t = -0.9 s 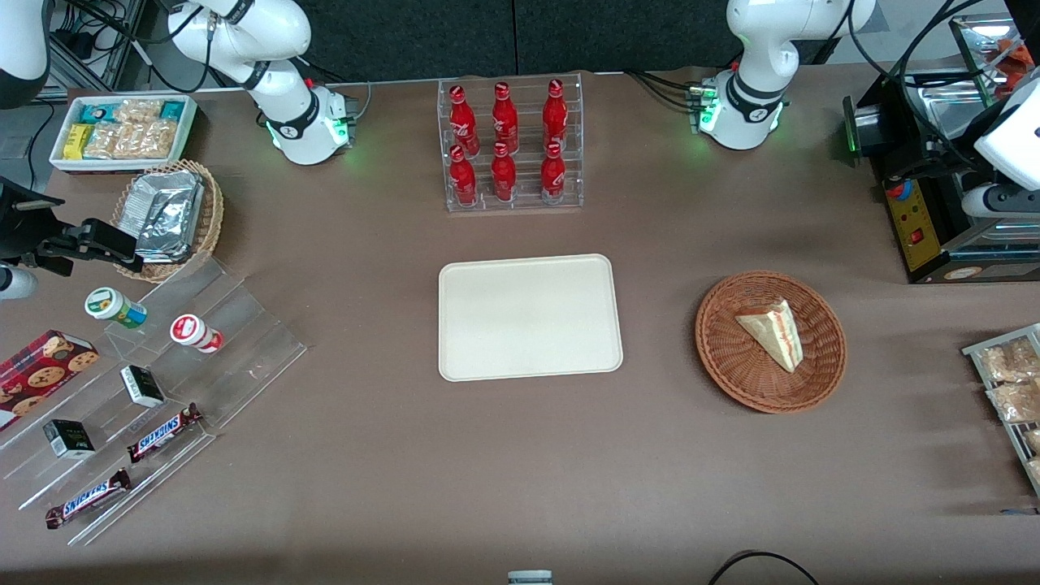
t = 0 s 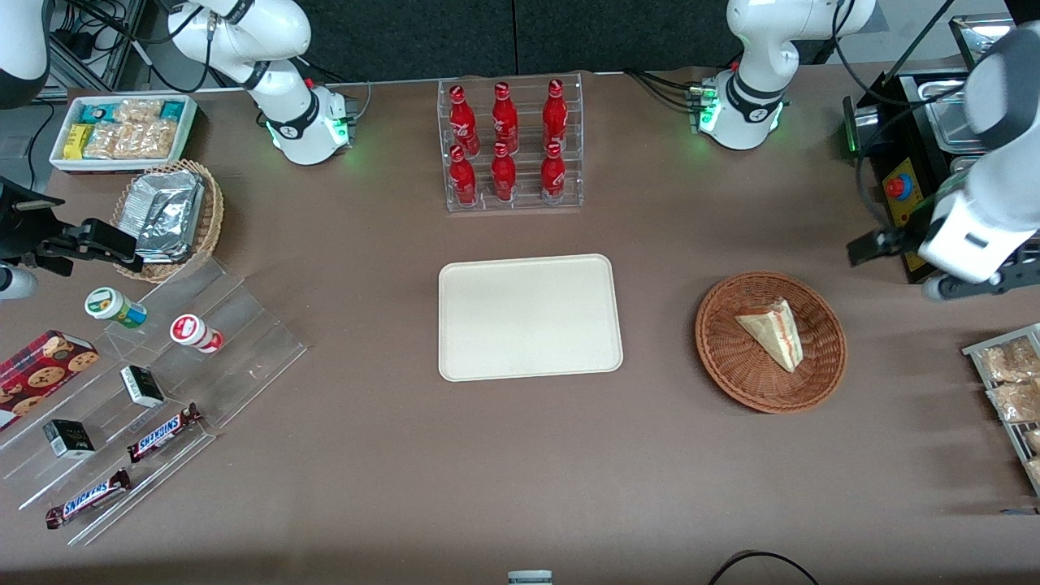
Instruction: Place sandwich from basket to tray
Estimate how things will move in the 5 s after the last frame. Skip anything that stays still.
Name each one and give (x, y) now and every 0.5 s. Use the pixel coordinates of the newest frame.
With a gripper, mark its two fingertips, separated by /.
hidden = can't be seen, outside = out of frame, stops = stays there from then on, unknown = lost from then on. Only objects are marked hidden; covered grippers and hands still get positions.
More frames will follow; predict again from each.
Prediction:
triangular sandwich: (774, 333) (774, 333) (774, 335) (774, 338) (774, 338) (775, 340) (754, 322) (724, 294) (672, 285) (596, 296) (548, 304)
gripper: (855, 258)/(915, 247) (803, 307)/(845, 281) (779, 328)/(810, 299) (769, 325)/(798, 297) (761, 327)/(790, 300) (764, 328)/(778, 314) (782, 310)/(789, 304) (752, 266)/(762, 261) (656, 238)/(666, 235) (574, 256)/(583, 254) (534, 280)/(542, 278)

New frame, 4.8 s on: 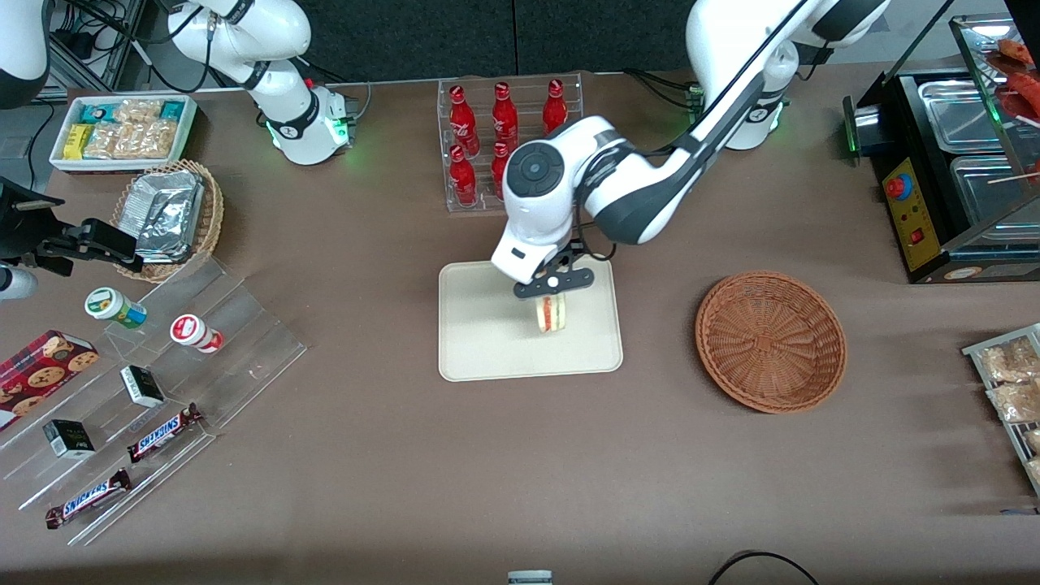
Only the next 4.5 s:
triangular sandwich: (551, 302) (544, 306) (538, 309) stops
gripper: (542, 273)/(551, 272) (527, 286)/(535, 285) (525, 289)/(533, 288) (522, 293)/(541, 291) (517, 291)/(561, 278) (600, 266)/(651, 244) (685, 253)/(745, 234) (784, 227)/(853, 218) (856, 214)/(927, 211) (884, 203)/(955, 201)

